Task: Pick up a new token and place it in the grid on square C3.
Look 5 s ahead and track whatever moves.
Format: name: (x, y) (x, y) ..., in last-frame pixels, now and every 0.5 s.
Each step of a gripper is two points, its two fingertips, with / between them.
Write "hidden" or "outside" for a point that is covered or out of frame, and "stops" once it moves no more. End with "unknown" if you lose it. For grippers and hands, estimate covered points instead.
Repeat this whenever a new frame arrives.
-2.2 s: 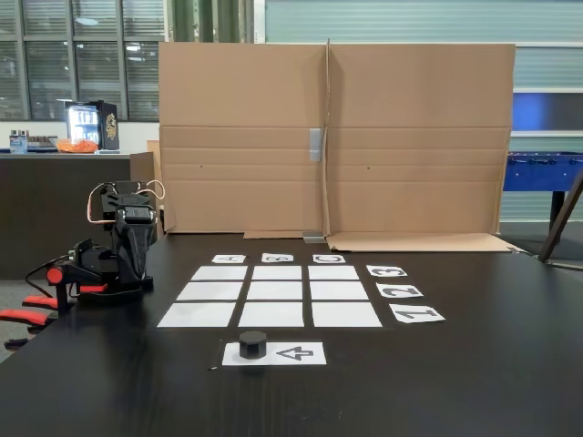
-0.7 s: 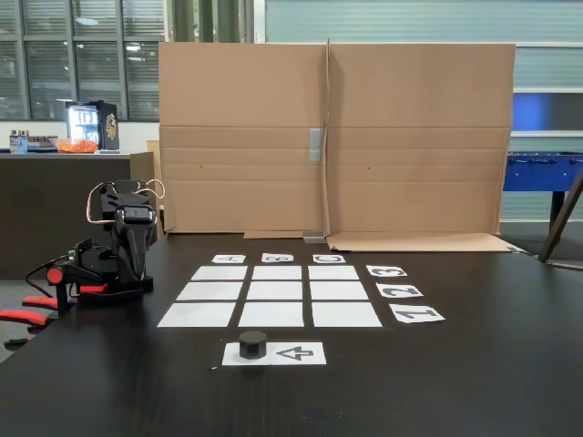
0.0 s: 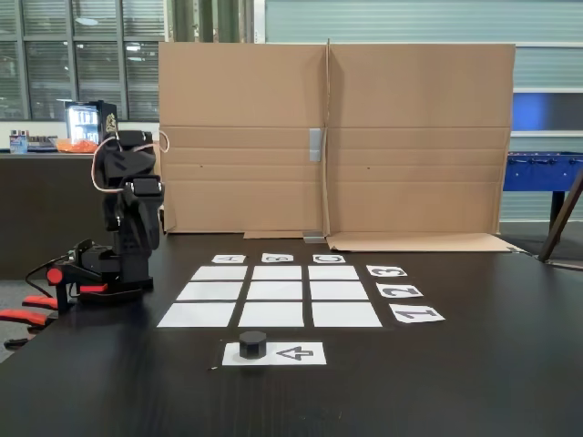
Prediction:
gripper: (148, 261)/(154, 254) (154, 256)/(164, 248) (164, 263)/(178, 256) (175, 268)/(194, 271) (196, 293)/(221, 303) (215, 304)/(247, 314) (233, 318)/(268, 330) (246, 327)/(285, 340) (246, 335)/(284, 351) (244, 345)/(274, 359) (244, 351)/(256, 355)

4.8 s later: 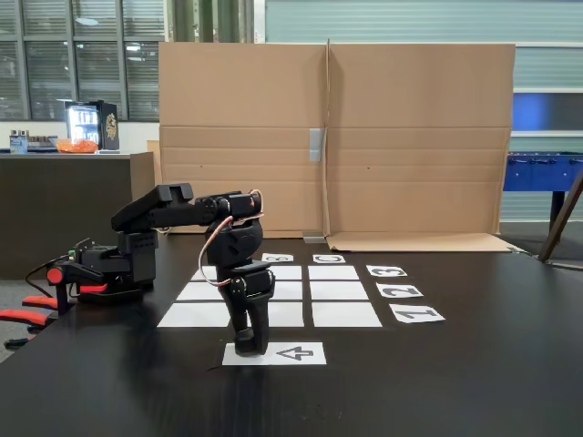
black octagonal token: (249, 343) (246, 341) (257, 319) (265, 283) (272, 248) (281, 228) (293, 224) (307, 232) (320, 239) (327, 245) (329, 248)
gripper: (246, 350)/(257, 355) (243, 350)/(254, 355) (251, 328)/(265, 333) (260, 291)/(275, 294) (265, 256)/(281, 256) (275, 236)/(290, 235) (288, 233)/(303, 230) (301, 240)/(315, 238) (315, 248)/(329, 244) (322, 254)/(335, 250) (324, 257)/(337, 253)

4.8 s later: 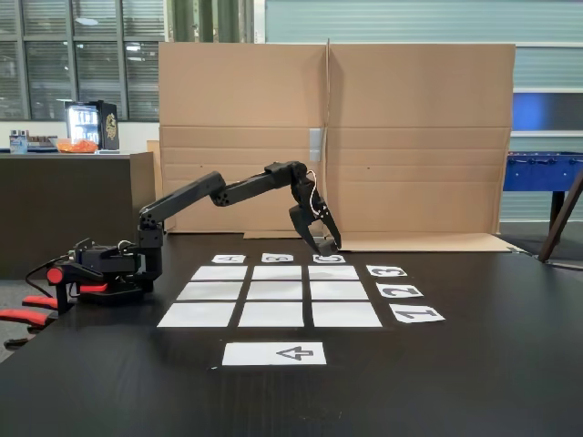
black octagonal token: (328, 248) (330, 249) (331, 252) (333, 257) (335, 262) stops
gripper: (324, 256)/(337, 251) (326, 257)/(339, 252) (327, 261)/(353, 251) (328, 259)/(369, 242) (332, 234)/(372, 211) (327, 190)/(360, 149) (297, 160)/(318, 102) (232, 153)/(242, 83) (168, 175)/(168, 168) (127, 220)/(127, 220) (115, 258)/(115, 258)

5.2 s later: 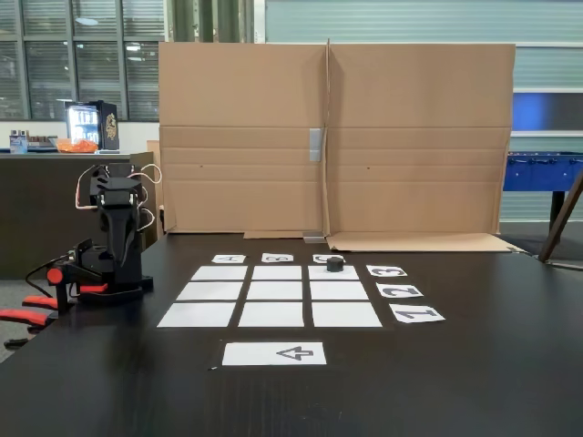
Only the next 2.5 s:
gripper: (116, 268)/(116, 268) (118, 283)/(118, 283) stops

